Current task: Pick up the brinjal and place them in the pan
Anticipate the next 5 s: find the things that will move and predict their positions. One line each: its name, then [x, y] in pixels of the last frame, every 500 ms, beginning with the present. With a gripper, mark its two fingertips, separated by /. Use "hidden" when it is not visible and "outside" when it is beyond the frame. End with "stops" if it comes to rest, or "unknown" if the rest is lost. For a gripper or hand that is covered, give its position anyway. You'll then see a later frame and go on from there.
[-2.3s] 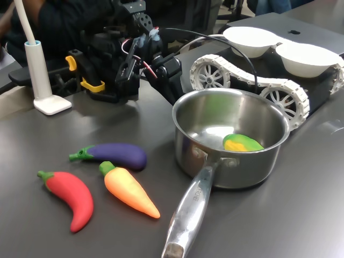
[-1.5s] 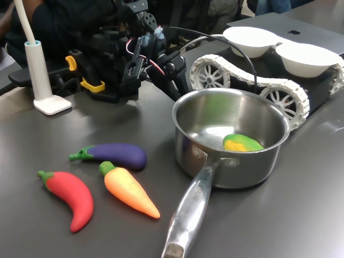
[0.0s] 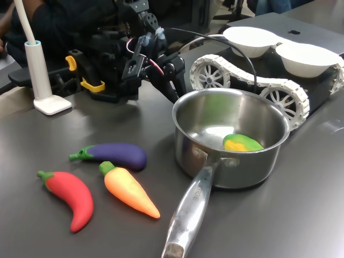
black robot gripper: [180, 106]/[184, 104] [179, 99]/[182, 97] [176, 92]/[179, 90] [171, 86]/[174, 84] [167, 76]/[170, 75] [161, 69]/[164, 67] [149, 68]/[152, 67] [136, 79]/[153, 69] [124, 91]/[154, 72] [117, 102]/[157, 80] [117, 111]/[161, 89]

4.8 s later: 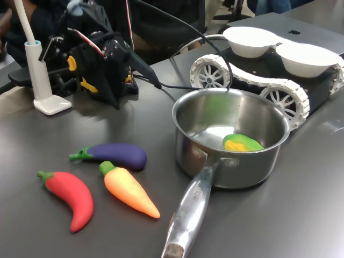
black robot gripper: [118, 109]/[160, 89] [116, 113]/[162, 89] [110, 119]/[155, 95] [100, 134]/[144, 110] [94, 148]/[136, 123] [100, 153]/[139, 126] [104, 151]/[139, 123] [100, 154]/[132, 125] [98, 160]/[129, 132] [100, 166]/[128, 140] [102, 171]/[127, 147]

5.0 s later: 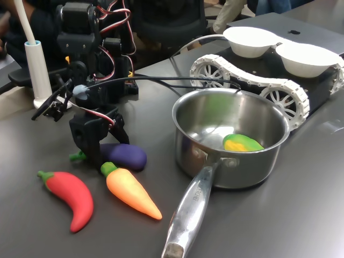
purple toy brinjal: [112, 155] [110, 159] [110, 162] [116, 160] [145, 137] [148, 109] [154, 82] [171, 64] [186, 53] [194, 48] [198, 54]
black robot gripper: [102, 171]/[127, 147] [106, 170]/[123, 150] [110, 168]/[121, 152] [113, 165]/[127, 150] [138, 138]/[156, 130] [139, 109]/[161, 107] [144, 81]/[168, 84] [161, 61]/[186, 65] [174, 51]/[200, 53] [183, 45]/[207, 47] [188, 52]/[211, 53]

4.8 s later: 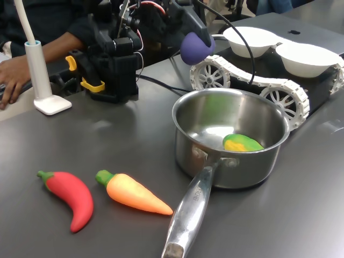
purple toy brinjal: [197, 48] [200, 63] [207, 77] [213, 91] [221, 116] [222, 129] stops
black robot gripper: [186, 46]/[210, 47] [191, 61]/[213, 62] [198, 74]/[219, 77] [205, 88]/[226, 92] [214, 97]/[239, 77] [220, 92]/[245, 56] [223, 79]/[235, 59] [225, 70]/[226, 66] [220, 68]/[222, 64] [212, 71]/[215, 68] [208, 75]/[211, 72]

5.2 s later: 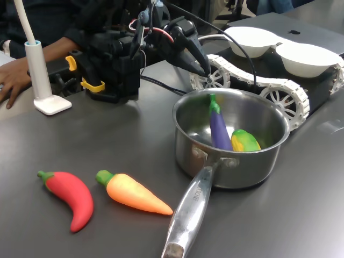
black robot gripper: [206, 76]/[209, 74] [195, 87]/[198, 84] [189, 97]/[192, 94] [186, 101]/[190, 98] [184, 105]/[188, 103] stops

